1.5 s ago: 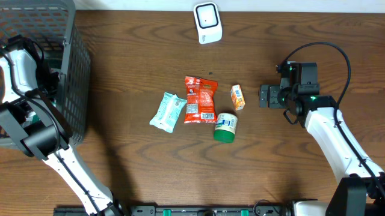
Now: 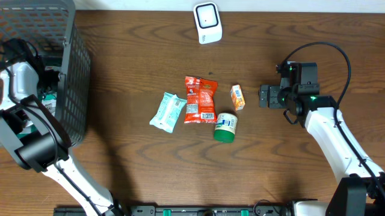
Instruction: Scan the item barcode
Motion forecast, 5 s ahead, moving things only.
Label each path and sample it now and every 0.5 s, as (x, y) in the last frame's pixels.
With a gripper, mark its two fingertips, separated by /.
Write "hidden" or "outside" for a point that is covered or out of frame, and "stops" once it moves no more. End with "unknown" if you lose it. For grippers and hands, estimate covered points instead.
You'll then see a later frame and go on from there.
green 3M package: (35, 96) (37, 84) (39, 71) (41, 59) (111, 88) (141, 102) (144, 106) (148, 109) stops
pale teal wipes pack: (168, 112) (168, 112) (168, 112) (168, 112) (168, 112) (169, 112) (170, 112) (176, 113) (180, 113) stops
robot's left gripper: (37, 95)/(59, 90) (45, 98)/(46, 97) (1, 52)/(3, 51) (39, 60)/(42, 59) (135, 85)/(137, 85) (138, 99)/(139, 99) (144, 100)/(146, 100) (155, 106)/(156, 106) (151, 105)/(168, 103) (94, 43)/(122, 36) outside/(10, 56)

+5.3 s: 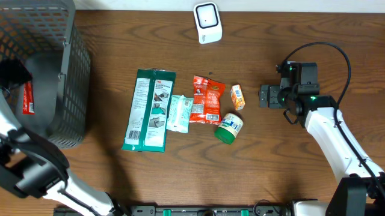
thin red stick sachet: (27, 93) (27, 93) (33, 90) (37, 88) (30, 53) (110, 54) (199, 83) (210, 97) (206, 99) stops
robot's left gripper: outside/(26, 79) (22, 105)/(47, 94) (36, 101)/(48, 95) (44, 97)/(46, 97) (3, 59)/(5, 58) (129, 64)/(130, 64) (212, 99)/(214, 99) (213, 106)/(215, 106) (203, 105)/(212, 105) (195, 99)/(212, 99) (142, 88)/(162, 84)

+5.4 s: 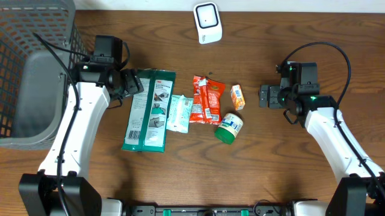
robot's right gripper: (260, 92)/(288, 92) (260, 92)/(288, 92) (260, 92)/(288, 92) (260, 92)/(288, 92) (260, 92)/(288, 92) (260, 90)/(288, 90) (250, 94)/(268, 94) (266, 85)/(272, 87) (243, 90)/(273, 97) (239, 97)/(262, 107) (230, 112)/(249, 121)

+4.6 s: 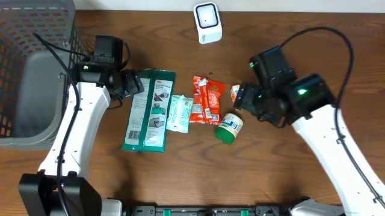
small orange tissue pack: (238, 97) (238, 97) (238, 97) (238, 97) (238, 97) (240, 98) (250, 98) (268, 98) (268, 98) (268, 98) hidden
robot's right gripper: (237, 100)/(260, 110) (230, 111)/(247, 120) (228, 115)/(245, 123) (243, 91)/(265, 96) (236, 91)/(260, 91) (237, 98)/(246, 98) (250, 97)/(256, 98) (259, 98)/(275, 99) (252, 94)/(267, 94) (258, 101)/(267, 100) (267, 102)/(267, 102)

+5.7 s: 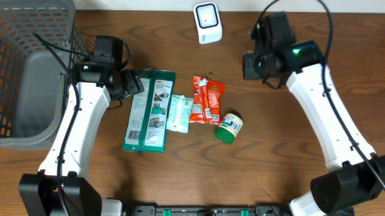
small orange tissue pack: hidden (227, 10) hidden (203, 13) (206, 16) (211, 18) (244, 25) (312, 58) (325, 91) (331, 104) (331, 104)
robot's right gripper: (251, 68)/(251, 68) outside outside (208, 12)/(208, 12) (210, 16)/(210, 16) (209, 20)/(209, 20) (248, 18)/(248, 18) (317, 56)/(317, 56) (325, 92)/(325, 93) (319, 99)/(344, 105) (289, 71)/(315, 81)

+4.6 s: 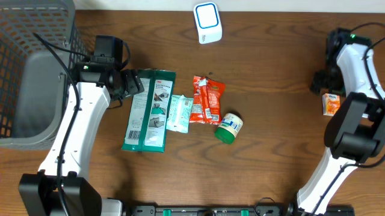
robot's right gripper: (320, 95)/(346, 101) (279, 70)/(305, 79) (231, 89)/(263, 92) (216, 117)/(240, 120) (219, 121)/(237, 126) (221, 123)/(241, 128) (228, 123)/(248, 130) (221, 133)/(239, 140) (229, 132)/(247, 138) (228, 136)/(250, 132) (228, 134)/(250, 127)

